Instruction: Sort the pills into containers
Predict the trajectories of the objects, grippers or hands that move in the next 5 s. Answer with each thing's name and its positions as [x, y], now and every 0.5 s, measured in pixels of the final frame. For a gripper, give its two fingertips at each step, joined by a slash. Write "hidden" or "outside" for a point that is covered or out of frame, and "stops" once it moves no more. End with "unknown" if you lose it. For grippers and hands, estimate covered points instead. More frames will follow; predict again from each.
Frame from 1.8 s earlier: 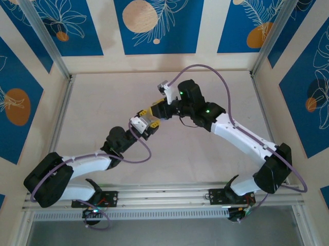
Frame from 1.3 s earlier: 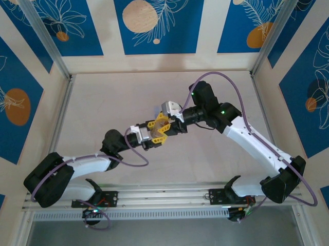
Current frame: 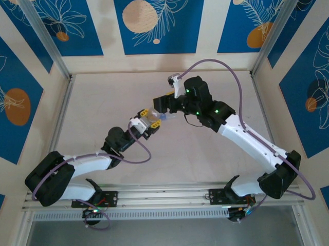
clear plastic pill bottle: [152, 115] [150, 115] [149, 114] [153, 120] [157, 125] [158, 128] [156, 126] [154, 125] [152, 124] [151, 123] [151, 121]
clear bottle cap: [156, 111] hidden hidden [159, 113] [162, 111] [170, 109] [178, 110] [180, 114] [183, 115] stops
robot's left gripper: [152, 111]/[159, 118] [148, 110]/[156, 116] [148, 109]/[156, 116] [155, 115]/[161, 123] [162, 123]/[166, 133] [161, 124]/[165, 134] [156, 125]/[161, 133] [151, 128]/[157, 134] [150, 126]/[156, 132] [147, 126]/[153, 131] [147, 126]/[153, 130]
robot's right gripper: [154, 101]/[166, 96] [147, 102]/[160, 99] [146, 104]/[154, 102] [152, 115]/[155, 109] [157, 122]/[157, 114] [165, 111]/[168, 104] [174, 113]/[178, 107] [175, 117]/[180, 112] [178, 116]/[183, 111] stops

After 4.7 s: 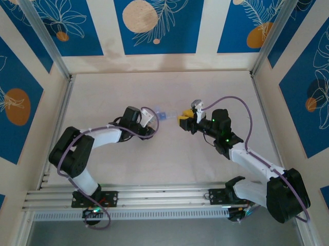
clear plastic pill bottle: [151, 122] [152, 120] [152, 118] [152, 118] [152, 116] stops
robot's left gripper: [147, 126]/[153, 131] [147, 124]/[153, 128] [147, 125]/[153, 129] [146, 125]/[152, 129] [146, 123]/[152, 127] [145, 121]/[150, 126] [144, 121]/[149, 126] stops

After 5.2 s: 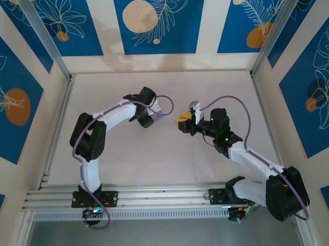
clear plastic pill bottle: [151, 114] [149, 114] [135, 110] [142, 115] [150, 119] [147, 118] [146, 116] stops
clear bottle cap: [181, 118] [181, 118] [179, 118] [179, 119] [179, 120] [179, 120] [178, 121] stops
robot's left gripper: [143, 116]/[148, 123] [143, 115]/[149, 121] [135, 107]/[143, 114] [140, 108]/[147, 115] [142, 122]/[147, 129] [141, 121]/[146, 128] [141, 120]/[145, 126] [141, 117]/[145, 124] stops
robot's right gripper: [176, 120]/[180, 116] [176, 120]/[180, 116] [174, 120]/[178, 116] [173, 122]/[177, 118] [174, 122]/[178, 118] [174, 122]/[178, 118] [173, 123]/[177, 119] [172, 124]/[176, 119] stops

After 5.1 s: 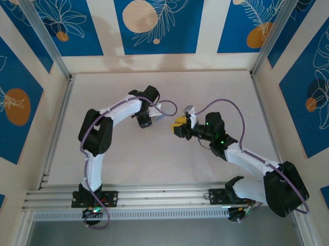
clear plastic pill bottle: [148, 114] [148, 114] [149, 114] [149, 113] [150, 114] [142, 110] [134, 107] [142, 110] [147, 115] stops
robot's left gripper: [142, 117]/[145, 125] [142, 116]/[144, 124] [142, 115]/[144, 123] [143, 114]/[144, 122] [142, 115]/[145, 123] [138, 114]/[144, 120] [132, 106]/[140, 113] [142, 113]/[148, 119] [141, 120]/[146, 127] [142, 119]/[146, 126] [143, 118]/[146, 125]

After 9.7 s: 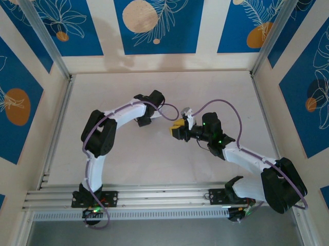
clear plastic pill bottle: [146, 114] [145, 114] [145, 114] [145, 114] [147, 108] [150, 110] [154, 117] [158, 124] [161, 130] [164, 134] [164, 129]
clear bottle cap: [175, 125] [175, 125] [174, 126] [174, 126] [176, 118] [177, 107] [174, 111] [170, 119] [167, 126] [172, 130] [168, 125]
robot's left gripper: [139, 114]/[141, 122] [138, 115]/[141, 122] [137, 114]/[140, 122] [136, 114]/[140, 121] [139, 107]/[146, 114] [152, 105]/[158, 114] [159, 116]/[163, 127] [164, 124]/[165, 136] [167, 129]/[167, 140] [171, 134]/[168, 145] [171, 129]/[170, 141]
robot's right gripper: [170, 128]/[173, 124] [169, 128]/[173, 124] [169, 128]/[173, 124] [169, 129]/[172, 125] [170, 121]/[174, 117] [173, 106]/[176, 99] [162, 121]/[163, 111] [160, 129]/[159, 119] [161, 134]/[158, 124] [167, 139]/[163, 130] [163, 135]/[160, 126]

